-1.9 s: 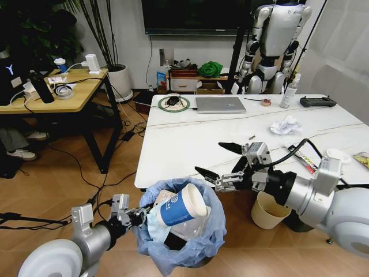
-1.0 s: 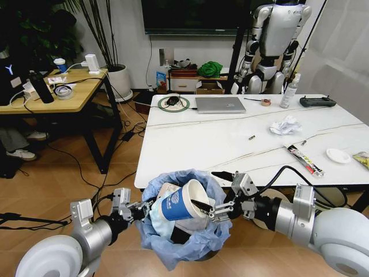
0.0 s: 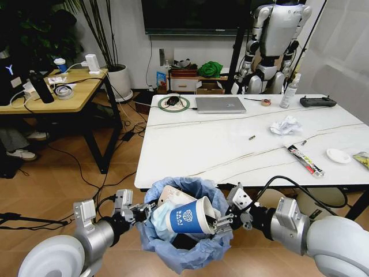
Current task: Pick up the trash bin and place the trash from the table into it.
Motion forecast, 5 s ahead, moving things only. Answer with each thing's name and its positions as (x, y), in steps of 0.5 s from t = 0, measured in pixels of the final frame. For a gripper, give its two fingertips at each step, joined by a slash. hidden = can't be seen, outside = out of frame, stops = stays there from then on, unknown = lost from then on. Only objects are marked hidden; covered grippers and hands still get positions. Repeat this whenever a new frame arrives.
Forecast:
trash bin with blue liner: (184, 224) (183, 225) (181, 227) (180, 229) (178, 229) (178, 230) (178, 230) (177, 228) stops
blue paper cup: (191, 216) (187, 221) (183, 226) (179, 231) (176, 232) (176, 233) (176, 233) (175, 232) (175, 230) stops
pale pink phone case: (187, 203) (185, 206) (183, 210) (181, 213) (179, 214) (180, 215) (179, 214) (179, 212) stops
light blue face mask: (165, 221) (163, 224) (161, 226) (160, 229) (158, 230) (158, 231) (157, 230) (157, 229) stops
small battery: (252, 137) (252, 137) (252, 137) (252, 137) (252, 137) (252, 137) (252, 137) (252, 137) (252, 137) (251, 133) (227, 118)
robot's left gripper: (157, 200)/(157, 200) (155, 207)/(155, 207) (152, 210)/(152, 210) (151, 211)/(151, 211) stops
robot's right gripper: (218, 188)/(202, 214) (220, 172)/(203, 195) (234, 140)/(212, 155) (274, 124)/(251, 125) (278, 136)/(258, 134) (271, 132)/(252, 130) (260, 136)/(242, 134) (258, 139)/(244, 138) (253, 139)/(249, 139) (253, 139)/(252, 139) (238, 119)/(238, 119)

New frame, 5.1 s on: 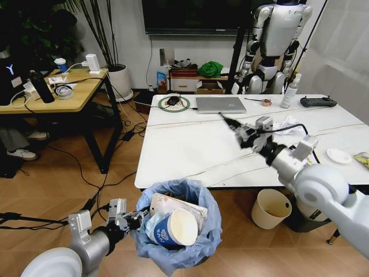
small battery: (221, 115) (197, 152) (191, 179) (188, 183) hidden hidden hidden hidden hidden hidden hidden
small battery: hidden (304, 143) (304, 143) (304, 143) (304, 143) (304, 143) hidden (304, 143) (304, 143) (303, 142) (298, 133)
robot's right gripper: (225, 121)/(225, 121) (203, 165)/(203, 165) (200, 187)/(200, 187) (196, 189)/(196, 189) (199, 185)/(194, 194) (252, 126)/(234, 133) (307, 122)/(285, 119) (315, 140)/(295, 135) (314, 145)/(296, 141) (309, 146)/(302, 144) (302, 141)/(302, 141)

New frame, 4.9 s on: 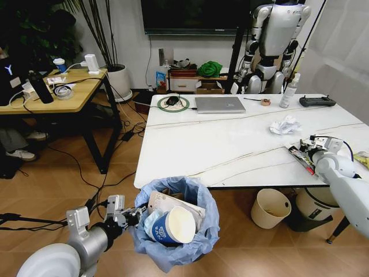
trash bin with blue liner: (175, 222) (179, 224) (179, 222) (182, 222) (182, 223) (181, 226) (180, 229) stops
blue paper cup: (174, 226) (178, 228) (179, 226) (181, 225) (181, 226) (180, 230) (180, 234) stops
pale pink phone case: (176, 207) (179, 210) (180, 209) (182, 209) (182, 210) (181, 213) (181, 217) stops
light blue face mask: (156, 223) (159, 225) (159, 223) (162, 223) (162, 223) (161, 227) (160, 231) stops
small battery: (302, 142) (282, 96) (198, 138) (188, 175) hidden hidden hidden hidden hidden hidden hidden
long black and red snack wrapper: (302, 160) (305, 161) (305, 161) (305, 161) (305, 161) (305, 161) (305, 161) (305, 161) (305, 161) (304, 161) (287, 162)
white plastic cup lid: hidden hidden (338, 156) (338, 156) (338, 156) (338, 156) (338, 156) (338, 156) (338, 156) (337, 156) (321, 157)
robot's right gripper: (303, 145)/(302, 145) (282, 96)/(281, 96) (204, 147)/(204, 148) (192, 187)/(192, 187) (198, 178)/(193, 188) (284, 104)/(262, 111) (317, 169)/(293, 170) (302, 176)/(280, 176) (302, 178)/(280, 178) (301, 178)/(280, 176) (303, 177)/(282, 175)

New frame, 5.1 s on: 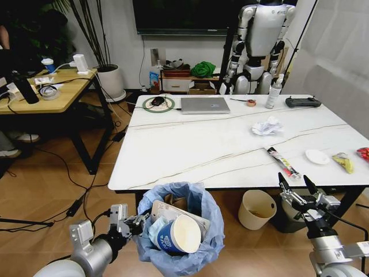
trash bin with blue liner: (180, 230) (180, 230) (180, 231) (176, 233) (169, 234) (168, 233) (168, 232) (167, 232) (166, 232) (165, 231) (164, 228)
blue paper cup: (179, 234) (180, 235) (179, 237) (176, 239) (170, 238) (168, 236) (169, 235) (168, 235) (167, 235) (166, 233) (165, 230)
pale pink phone case: (180, 218) (181, 218) (181, 220) (176, 223) (169, 224) (167, 223) (168, 222) (167, 222) (165, 222) (164, 220) (164, 218)
light blue face mask: (160, 231) (161, 232) (160, 234) (156, 237) (150, 239) (149, 238) (151, 237) (150, 237) (148, 237) (148, 236) (147, 233)
long black and red snack wrapper: (283, 162) (263, 163) (234, 163) (214, 162) (210, 162) stops
white plastic cup lid: (317, 157) (299, 157) (271, 157) (251, 157) (247, 157) stops
robot's left gripper: (150, 210)/(150, 210) (150, 210)/(151, 210) (151, 210)/(151, 210) (147, 215)/(147, 215) (138, 221)/(138, 221) (136, 223)/(136, 223) (139, 220)/(139, 220) (137, 223)/(137, 223) (136, 221)/(136, 221) (135, 219)/(135, 219) (135, 217)/(135, 217)
robot's right gripper: (303, 177)/(282, 175) (305, 177)/(284, 175) (305, 177)/(283, 176) (299, 177)/(276, 179) (290, 170)/(266, 176) (270, 156)/(248, 167) (261, 152)/(241, 160) (235, 156)/(216, 160) (229, 165)/(211, 168) (229, 171)/(211, 174) (221, 171)/(210, 172)

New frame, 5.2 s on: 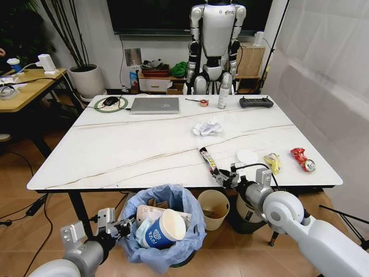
trash bin with blue liner: (164, 227) (166, 227) (169, 227) (170, 226) (173, 225) (174, 226) (173, 226) (171, 225) stops
blue paper cup: (165, 229) (167, 229) (169, 230) (171, 228) (173, 228) (174, 228) (174, 228) (172, 227) stops
pale pink phone case: (163, 217) (166, 217) (168, 218) (170, 216) (172, 215) (174, 215) (173, 215) (171, 215) stops
light blue face mask: (146, 232) (149, 232) (151, 232) (152, 231) (153, 229) (154, 230) (154, 230) (152, 229) stops
long black and red snack wrapper: (209, 162) (208, 144) (202, 131) (183, 156) (178, 183) (178, 193) (179, 198) stops
robot's left gripper: (135, 216)/(135, 216) (137, 216)/(137, 216) (139, 214)/(139, 214) (140, 211)/(140, 211) (142, 209)/(142, 209) (143, 209)/(144, 209) (143, 209)/(143, 209) (140, 210)/(141, 210) (141, 209)/(141, 209) (141, 209)/(141, 209) (140, 206)/(140, 206)
robot's right gripper: (220, 173)/(212, 174) (221, 158)/(221, 158) (220, 146)/(220, 146) (201, 171)/(201, 171) (203, 201)/(203, 202) (205, 206)/(205, 206) (206, 198)/(202, 211) (209, 178)/(198, 208) (250, 117)/(230, 123) (250, 141)/(231, 144) (249, 153)/(232, 158)

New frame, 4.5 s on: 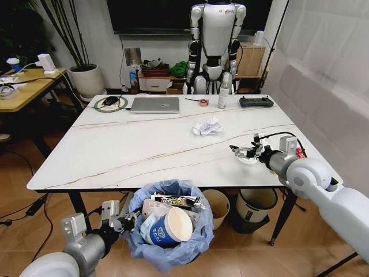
trash bin with blue liner: (170, 224) (170, 222) (169, 221) (169, 221) (169, 221) (171, 222) (173, 223) (175, 223) (178, 217) (181, 212) (182, 215)
blue paper cup: (171, 227) (170, 225) (170, 223) (170, 223) (171, 223) (172, 224) (173, 226) (175, 226) (177, 221) (179, 217) (179, 223)
pale pink phone case: (170, 214) (170, 212) (170, 210) (170, 210) (170, 211) (171, 212) (173, 213) (175, 212) (177, 206) (179, 201) (180, 204)
light blue face mask: (151, 228) (151, 226) (151, 225) (151, 224) (152, 225) (153, 226) (154, 227) (156, 227) (159, 219) (161, 214) (161, 217)
long black and red snack wrapper: (177, 200) (176, 199) (176, 198) (176, 197) (176, 198) (178, 199) (180, 200) (182, 199) (184, 192) (186, 187) (186, 191)
white plastic cup lid: (247, 157) (247, 157) (247, 157) (249, 155) (248, 153) (238, 152) (215, 157) (193, 161) (176, 166) (164, 172) (170, 190)
robot's left gripper: (141, 209)/(141, 209) (140, 206)/(140, 206) (140, 206)/(140, 206) (140, 206)/(140, 206) (140, 206)/(140, 206) (142, 207)/(142, 207) (143, 208)/(143, 208) (145, 207)/(145, 207) (150, 200)/(150, 200) (151, 193)/(151, 193) (151, 192)/(151, 192)
robot's right gripper: (250, 141)/(231, 144) (249, 153)/(232, 158) (248, 157)/(232, 161) (244, 158)/(238, 160) (242, 160)/(242, 160) (237, 147)/(236, 147) (219, 148)/(219, 148) (190, 176)/(190, 176) (179, 185)/(179, 185) (160, 178)/(160, 178) (172, 197)/(172, 197)

